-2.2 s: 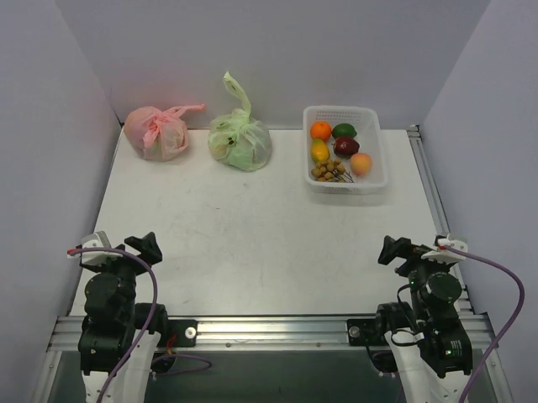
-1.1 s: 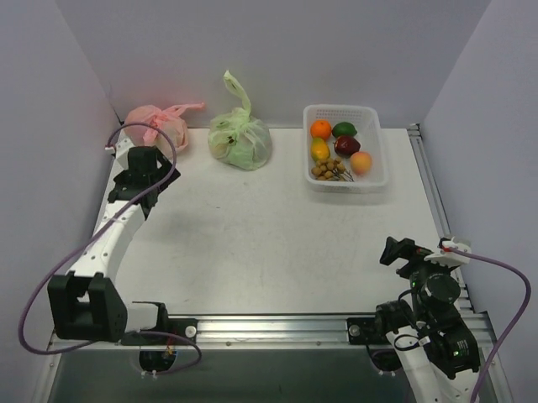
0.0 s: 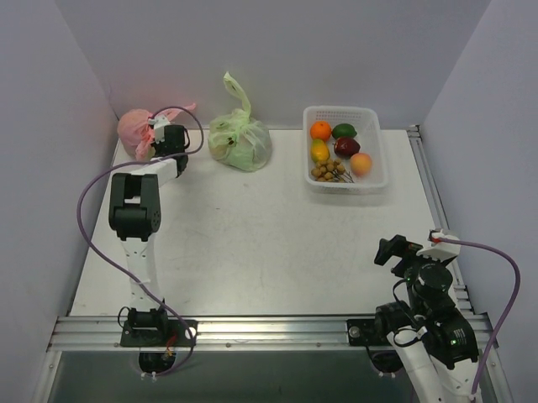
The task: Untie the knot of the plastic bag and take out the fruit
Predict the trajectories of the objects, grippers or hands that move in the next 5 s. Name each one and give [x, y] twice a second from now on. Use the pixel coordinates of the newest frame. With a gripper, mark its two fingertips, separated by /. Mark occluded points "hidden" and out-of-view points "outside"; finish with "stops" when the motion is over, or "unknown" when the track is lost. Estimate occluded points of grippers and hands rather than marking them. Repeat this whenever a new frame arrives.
pink plastic bag: [149, 133] [173, 171] [214, 220] [244, 247] [247, 250] [247, 250] [249, 255] [252, 252] [256, 245] [261, 249] [264, 249]
green apple: hidden hidden hidden hidden hidden hidden hidden hidden [256, 267] [265, 269] [266, 270]
robot's left gripper: [166, 155]/[166, 155] [181, 191]/[181, 191] [232, 240]/[232, 240] [271, 264]/[287, 263] [238, 218]/[264, 216] [218, 226]/[242, 232] [239, 240]/[240, 240] [239, 240]/[239, 240] [223, 225]/[223, 225] [213, 222]/[213, 222] [216, 220]/[216, 220]
robot's right gripper: [381, 239]/[413, 248] [375, 241]/[406, 248] [361, 237]/[392, 238] [333, 252]/[359, 253] [304, 264]/[331, 258] [270, 255]/[294, 242] [257, 246]/[278, 235] [251, 241]/[261, 236] [293, 226]/[293, 226] [298, 240]/[319, 235] [267, 224]/[285, 207]

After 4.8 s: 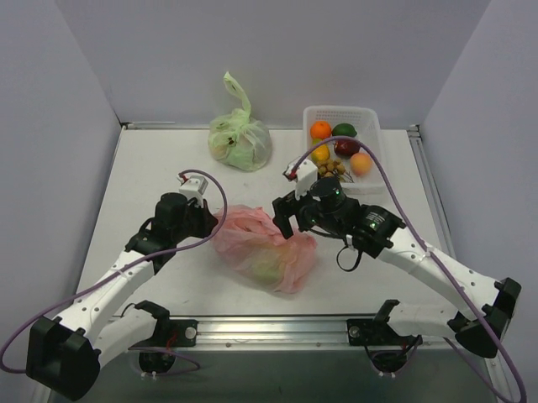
pink plastic bag: [264, 249] [264, 249] [264, 233] [260, 233] [261, 253] [268, 254] [269, 254] [268, 254] [265, 255] [264, 250] [263, 222]
green apple: [266, 270] [266, 270] [270, 258] [270, 261] [274, 273] [276, 275] [277, 275] [277, 275] [272, 276] [272, 272] hidden
yellow bananas: hidden hidden hidden hidden [261, 243] [268, 241] hidden hidden hidden hidden [266, 213]
robot's left gripper: [216, 220]/[216, 220] [216, 220]/[216, 220] [208, 218]/[208, 218] [199, 226]/[201, 225] [197, 231]/[221, 233] [229, 239]/[257, 256] [228, 239]/[260, 246] [232, 241]/[263, 249] [219, 233]/[236, 237] [212, 227]/[212, 227] [210, 194]/[210, 194]
robot's right gripper: [274, 220]/[296, 205] [273, 229]/[277, 225] [302, 200]/[302, 200] [303, 196]/[303, 196] [294, 234]/[294, 234] [301, 230]/[301, 230] [305, 230]/[305, 230] [305, 231]/[305, 231] [310, 232]/[310, 232] [315, 230]/[315, 230] [324, 196]/[324, 196]

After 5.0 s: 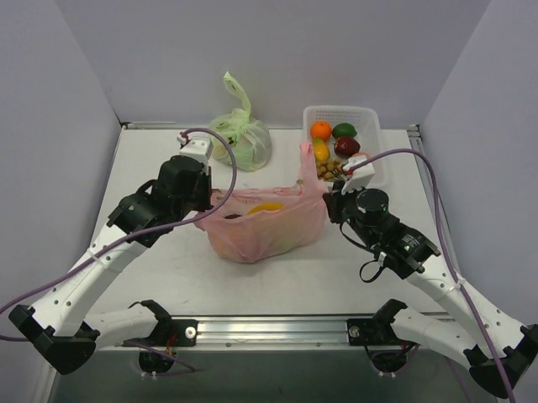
pink plastic bag: [263, 221] [262, 233] [261, 235] stops
yellow bananas: [266, 212] [262, 227] [262, 229] [262, 228] [262, 228] [261, 229] stops
robot's left gripper: [209, 191]/[209, 191] [220, 228]/[220, 228] [223, 221]/[223, 221] [206, 209]/[206, 209] [193, 212]/[202, 210] [169, 177]/[201, 169] [234, 170]/[270, 171] [220, 239]/[242, 240] [210, 247]/[237, 239] [210, 248]/[236, 236] [212, 247]/[236, 234]
robot's right gripper: [324, 195]/[324, 195] [307, 222]/[335, 216] [282, 209]/[314, 211] [324, 235]/[350, 247] [316, 234]/[341, 241] [303, 224]/[333, 219] [297, 222]/[326, 211] [296, 236]/[324, 225] [283, 234]/[307, 214] [262, 229]/[280, 203] [261, 239]/[272, 223]

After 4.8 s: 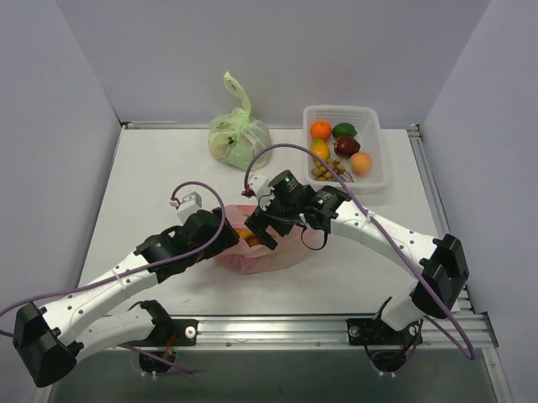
pink plastic bag: [263, 238] [263, 238] [261, 240] [262, 235] [264, 228] [263, 226] [259, 229] [254, 230] stops
yellow bananas: [261, 233] [259, 233] [256, 231] [256, 228] [259, 224] [262, 223] [265, 224] [261, 224] stops
small orange fruit: [240, 234] [240, 235] [236, 231] [236, 231] [236, 233] [235, 233] [234, 233] [232, 231] [230, 230] stops
robot's left gripper: [213, 247]/[237, 235] [211, 245]/[235, 232] [218, 237]/[229, 232] [215, 228]/[215, 228] [225, 242]/[225, 242] [221, 233]/[221, 233] [217, 233]/[217, 233] [218, 241]/[218, 241] [217, 230]/[217, 230] [213, 216]/[213, 216] [211, 229]/[211, 229]
robot's right gripper: [260, 242]/[275, 219] [264, 235]/[264, 235] [263, 240]/[263, 240] [290, 202]/[290, 202] [295, 184]/[295, 184] [279, 175]/[305, 172] [289, 209]/[312, 207] [310, 242]/[310, 242] [282, 233]/[282, 233] [314, 237]/[315, 238] [300, 205]/[322, 205]

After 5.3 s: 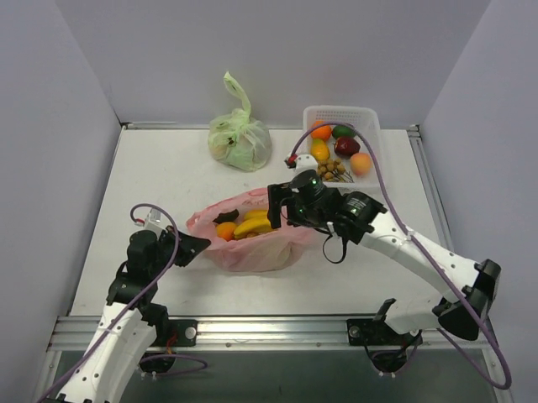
pink plastic bag: [251, 231] [247, 237] [247, 233] [247, 230] [250, 230] [250, 233] [247, 237] [235, 227] [243, 229] stops
yellow bananas: [256, 223] [255, 224] [255, 223] [255, 222] [256, 222] [254, 224] [245, 227] [237, 221] [246, 221] stops
small orange fruit: [226, 232] [224, 234] [224, 233] [224, 232] [224, 232] [224, 232] [224, 231] hidden [214, 228] stops
dark avocado: [226, 218] [226, 220] hidden [226, 218] [225, 217] [224, 219] [215, 220] [205, 211] [210, 215] stops
robot's left gripper: [208, 241]/[208, 241] [203, 248]/[203, 248] [199, 250]/[199, 250] [178, 242]/[199, 228] [184, 226]/[213, 222] [181, 219]/[212, 220] [187, 232]/[193, 231] [186, 205]/[186, 205] [200, 214]/[204, 212] [175, 211]/[201, 208] [215, 208]/[240, 224]
robot's right gripper: [270, 216]/[296, 210] [297, 263]/[305, 263] [291, 255]/[296, 256] [302, 230]/[323, 231] [279, 215]/[308, 213] [285, 241]/[311, 240] [299, 252]/[299, 252] [295, 233]/[295, 233] [293, 224]/[314, 222] [277, 220]/[302, 208] [274, 212]/[297, 201]

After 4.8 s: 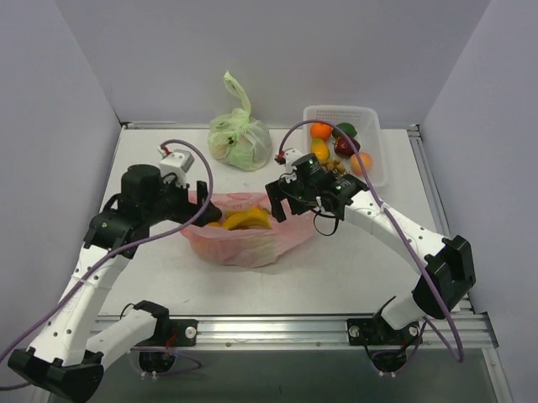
pink plastic bag: [245, 229] [245, 229] [246, 230] [249, 233] [247, 233] [251, 243] stops
green apple: hidden hidden [263, 238] [260, 246] [264, 241] [267, 249] stops
yellow bananas: [247, 220] [250, 220] [251, 219] [250, 219] [252, 217] [254, 223] [246, 227] [242, 229] stops
small orange fruit: [214, 228] hidden hidden hidden hidden hidden hidden [216, 243] stops
dark avocado: [210, 216] hidden [210, 216] hidden hidden hidden hidden [213, 228] stops
robot's left gripper: [187, 202]/[215, 209] [234, 214]/[255, 231] [250, 251]/[261, 263] [250, 282]/[259, 292] [247, 258]/[265, 276] [237, 276]/[258, 285] [232, 232]/[257, 241] [144, 206]/[177, 198] [135, 235]/[167, 225] [129, 235]/[160, 224] [125, 238]/[155, 226]
robot's right gripper: [274, 214]/[297, 202] [270, 215]/[292, 204] [274, 210]/[284, 206] [278, 201]/[290, 199] [263, 220]/[279, 213] [284, 269]/[296, 266] [262, 247]/[286, 237] [246, 250]/[268, 234] [251, 256]/[274, 238] [254, 261]/[275, 245] [250, 250]/[270, 234]

